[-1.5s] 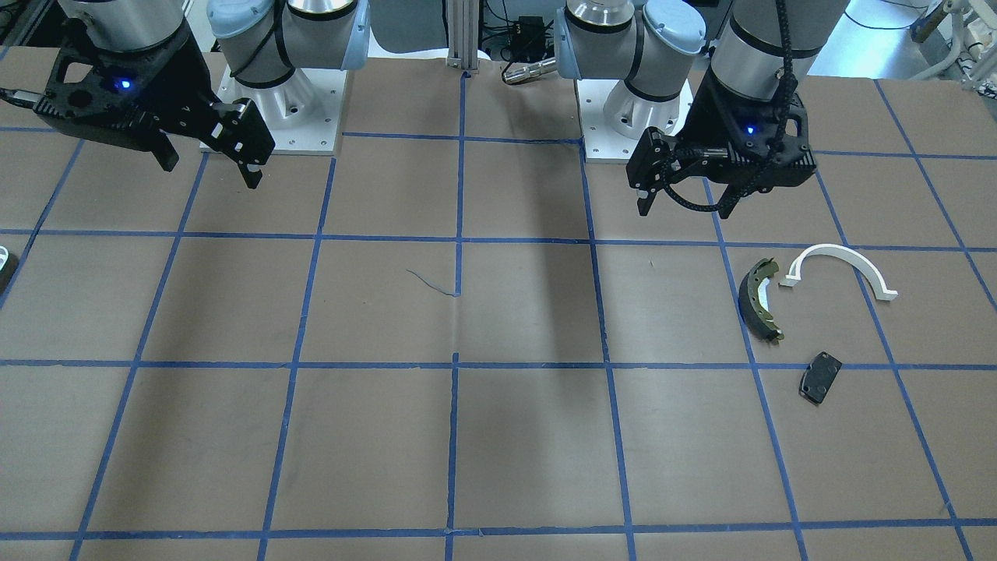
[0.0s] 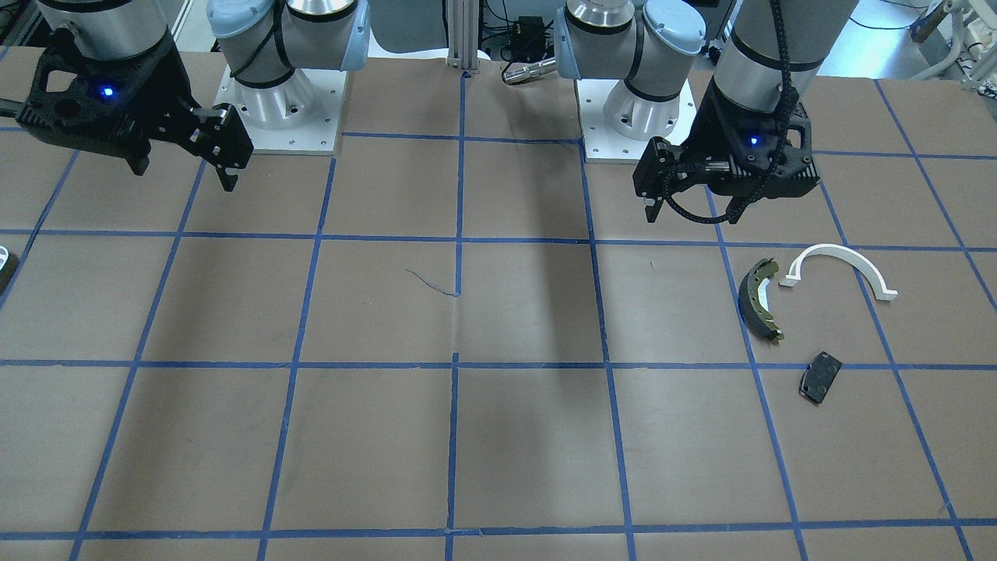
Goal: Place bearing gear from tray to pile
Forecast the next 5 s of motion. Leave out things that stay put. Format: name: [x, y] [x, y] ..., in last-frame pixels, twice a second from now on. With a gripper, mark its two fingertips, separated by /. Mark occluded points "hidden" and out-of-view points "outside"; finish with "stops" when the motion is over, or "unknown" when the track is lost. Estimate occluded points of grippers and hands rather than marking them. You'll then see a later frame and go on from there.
robot's right gripper: [228, 188]/[146, 173] [131, 197]/[42, 195] outside outside outside outside outside outside outside outside outside

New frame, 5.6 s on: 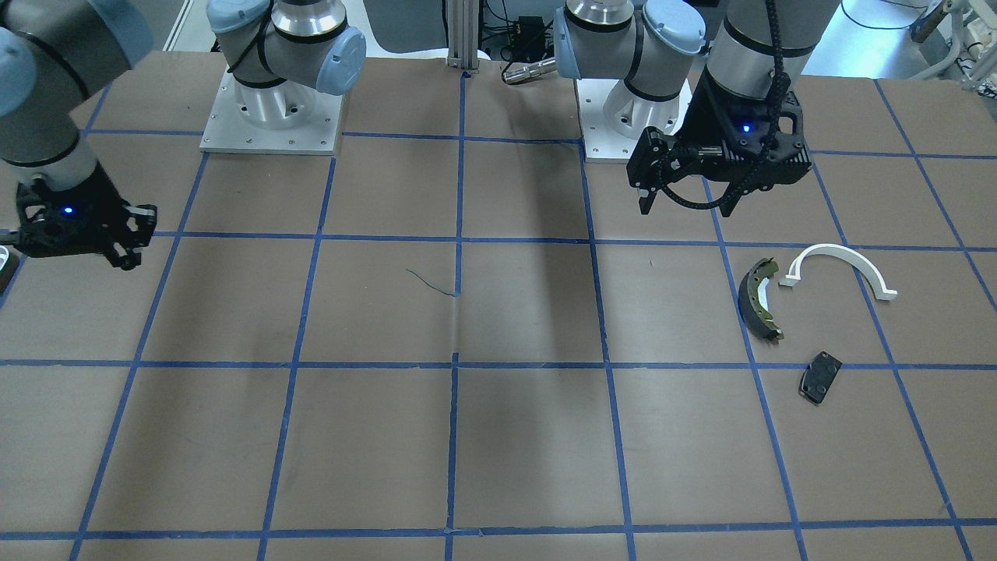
robot's left gripper: [718, 215]/[645, 212] [717, 215]/[644, 212] [717, 215]/[645, 212] [717, 215]/[645, 212] [717, 215]/[644, 213] [709, 220]/[637, 217] [624, 272]/[553, 265] [523, 334]/[459, 330] [493, 344]/[436, 345] [505, 347]/[452, 350] [500, 345]/[453, 347]
robot's right gripper: [144, 262]/[126, 263] [280, 264]/[265, 264] [350, 294]/[336, 292] [440, 311]/[426, 309] [447, 315]/[399, 310] [328, 313]/[267, 311] [141, 301]/[74, 311] [6, 295]/outside outside outside outside

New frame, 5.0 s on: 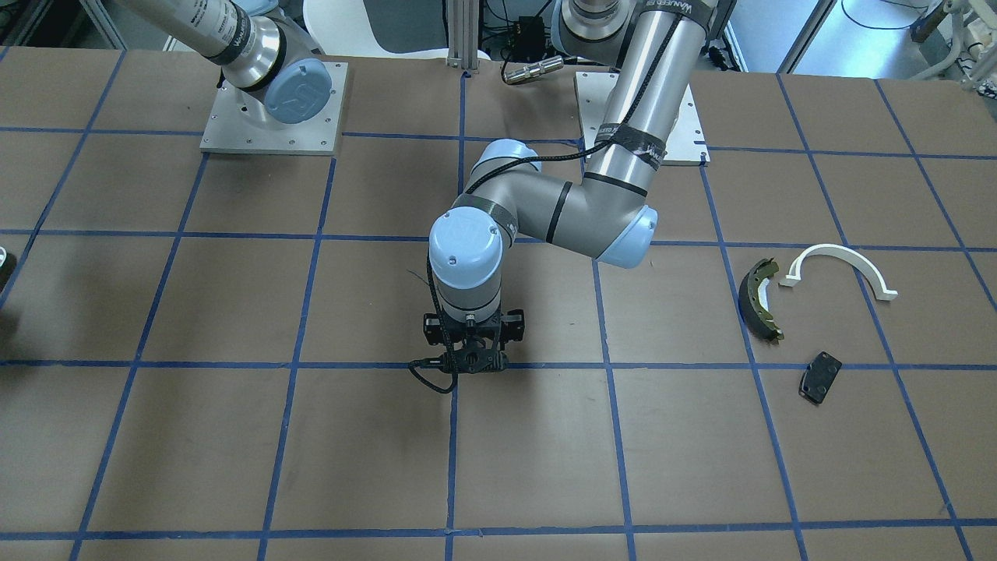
robot's left gripper: [500, 344]/[453, 346] [495, 340]/[452, 342] [480, 345]/[463, 345] [497, 351]/[483, 351] [613, 357]/[599, 357] [745, 354]/[731, 354] [822, 357]/[808, 357] [834, 360]/[810, 358] [854, 367]/[797, 360] [743, 379]/[685, 375] [587, 362]/[530, 365]
robot's right gripper: outside outside [28, 302]/[12, 305] [187, 305]/[173, 304] [332, 312]/[320, 309] [422, 330]/[410, 328] [439, 339]/[403, 333] [357, 341]/[290, 336] [287, 263]/[203, 258] [280, 224]/[192, 233] [282, 217]/[196, 219]

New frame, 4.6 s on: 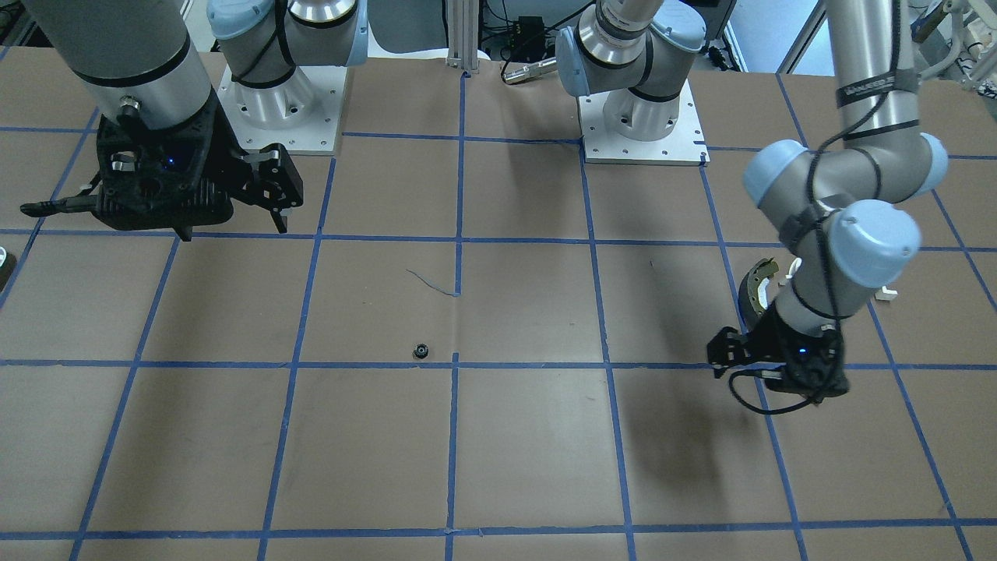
robot's left gripper: [708, 377]/[650, 376] [561, 358]/[504, 361] [483, 350]/[425, 352] [460, 347]/[404, 352] [450, 349]/[403, 354] [436, 352]/[414, 355] [441, 350]/[427, 352] [569, 367]/[553, 368] [739, 364]/[723, 362] [873, 346]/[858, 343] [888, 356]/[874, 352]
robot's right gripper: [279, 222]/[191, 231] [284, 216]/[198, 215] stops

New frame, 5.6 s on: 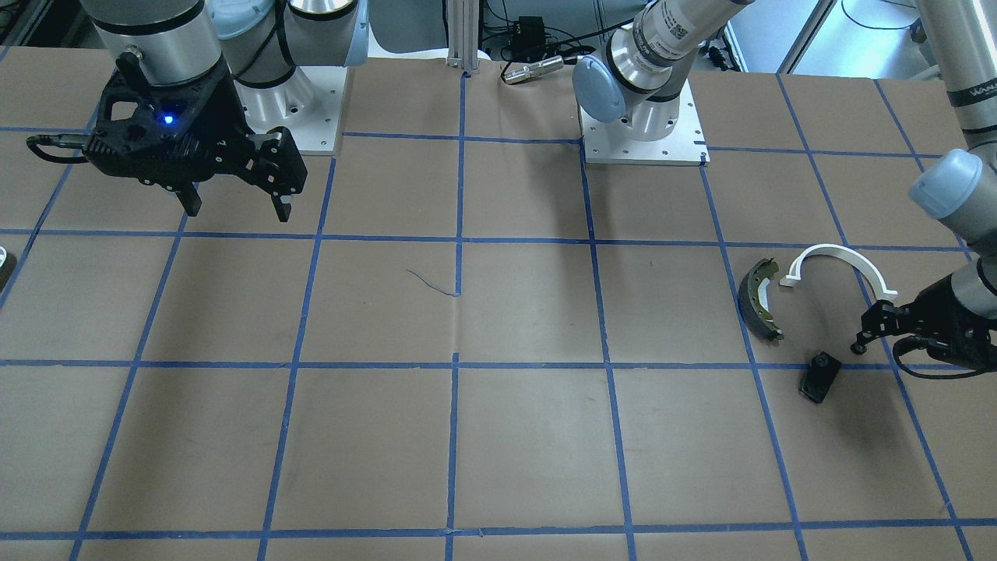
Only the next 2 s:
robot's left gripper: [889, 351]/[858, 343] [871, 347]/[808, 333] [744, 281]/[668, 271] [716, 229]/[638, 225] [735, 209]/[660, 208]

